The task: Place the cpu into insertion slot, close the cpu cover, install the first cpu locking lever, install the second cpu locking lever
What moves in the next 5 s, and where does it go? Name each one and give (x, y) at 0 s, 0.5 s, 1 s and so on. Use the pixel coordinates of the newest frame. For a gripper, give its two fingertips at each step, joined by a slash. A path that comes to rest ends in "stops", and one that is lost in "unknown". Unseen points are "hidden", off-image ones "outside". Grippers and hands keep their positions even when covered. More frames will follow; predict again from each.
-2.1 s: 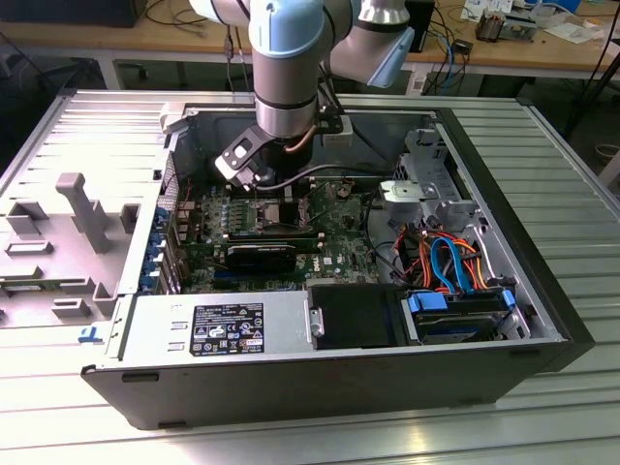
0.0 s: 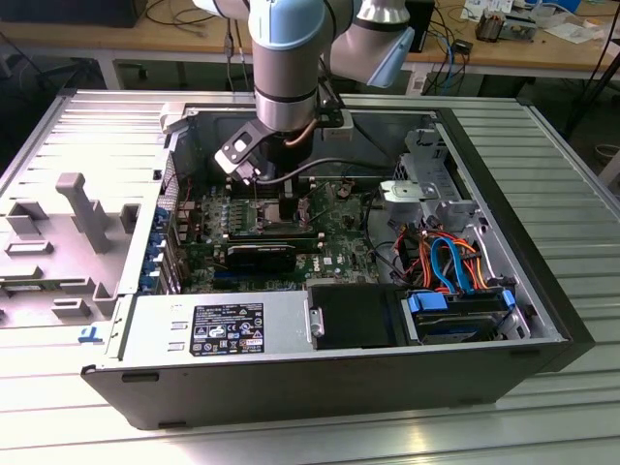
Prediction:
gripper: (287, 219)/(285, 198) (281, 213)/(281, 206) (278, 213)/(278, 213) (278, 215)/(278, 215) (278, 216)/(278, 216) (277, 217)/(277, 217) (279, 215)/(279, 215) stops

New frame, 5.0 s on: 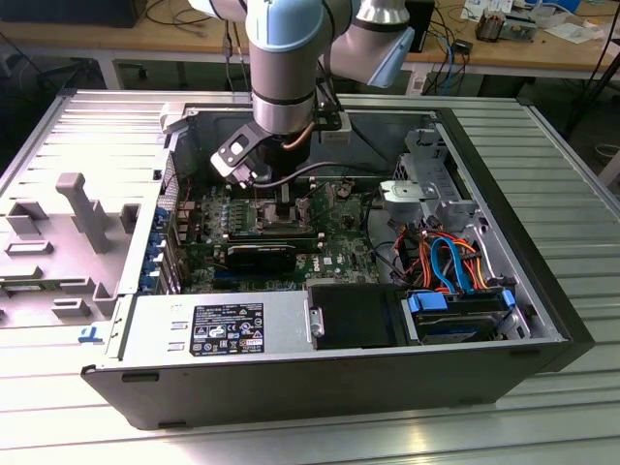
gripper: (283, 213)/(283, 213) (287, 210)/(287, 210) (291, 208)/(291, 207) (291, 203)/(291, 203) (292, 197)/(292, 197) (292, 192)/(292, 192) (292, 187)/(292, 186) (292, 182)/(292, 182) (293, 176)/(293, 176) stops

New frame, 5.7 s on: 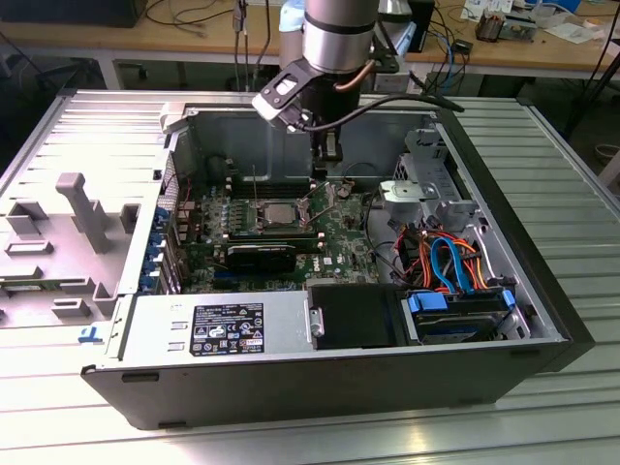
metal CPU socket cover: (318, 202) (318, 202) (318, 202) (318, 202) (314, 201) (305, 199) (297, 202) (290, 207) (282, 211) stops
gripper: (313, 176)/(313, 176) (336, 180)/(336, 180) (348, 186)/(348, 186) (348, 194)/(348, 193) (342, 197)/(342, 197) (319, 198)/(319, 198) (301, 198)/(301, 198) (284, 200)/(284, 200) (276, 205)/(276, 205) (266, 211)/(266, 210) (266, 216)/(266, 216)

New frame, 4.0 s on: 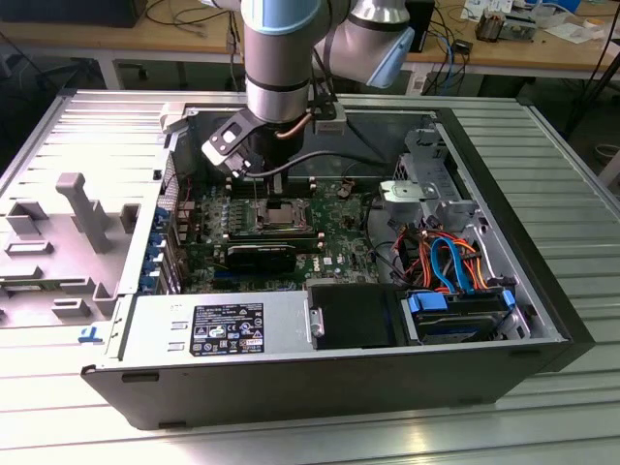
gripper: (276, 205)/(276, 205) (266, 211)/(266, 210) (266, 216)/(266, 216) (266, 215)/(266, 215) (268, 211)/(268, 211) (277, 207)/(277, 206) (277, 195)/(277, 195) stops

